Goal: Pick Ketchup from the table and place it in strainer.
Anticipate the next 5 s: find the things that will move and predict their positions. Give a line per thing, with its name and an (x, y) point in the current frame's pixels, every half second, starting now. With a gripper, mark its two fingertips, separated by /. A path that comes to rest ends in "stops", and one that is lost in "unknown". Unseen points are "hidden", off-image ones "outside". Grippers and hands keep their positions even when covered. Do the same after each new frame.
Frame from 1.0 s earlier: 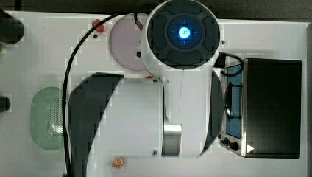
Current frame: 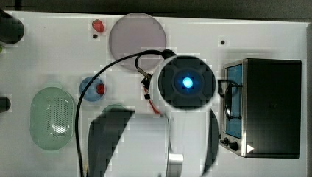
red ketchup bottle: (151, 99) (151, 99) (151, 99) (151, 99) (151, 98) (152, 98) (127, 97) (92, 97) (59, 114) (46, 122) (57, 118)
gripper: (179, 106)/(153, 88) (175, 98)/(150, 94) (170, 89)/(148, 91) (167, 95)/(146, 98) (161, 98)/(147, 100) (165, 99)/(150, 101) (149, 88)/(128, 91) (96, 101)/(76, 103) (53, 122)/(35, 122) (49, 125)/(32, 124) (62, 117)/(39, 113)

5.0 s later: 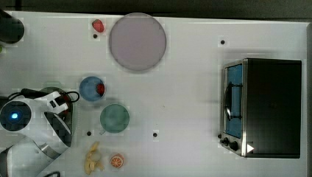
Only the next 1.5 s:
gripper: (62, 116)/(39, 112) (74, 112)/(49, 103) (103, 96)/(77, 75) (168, 94)/(145, 65)

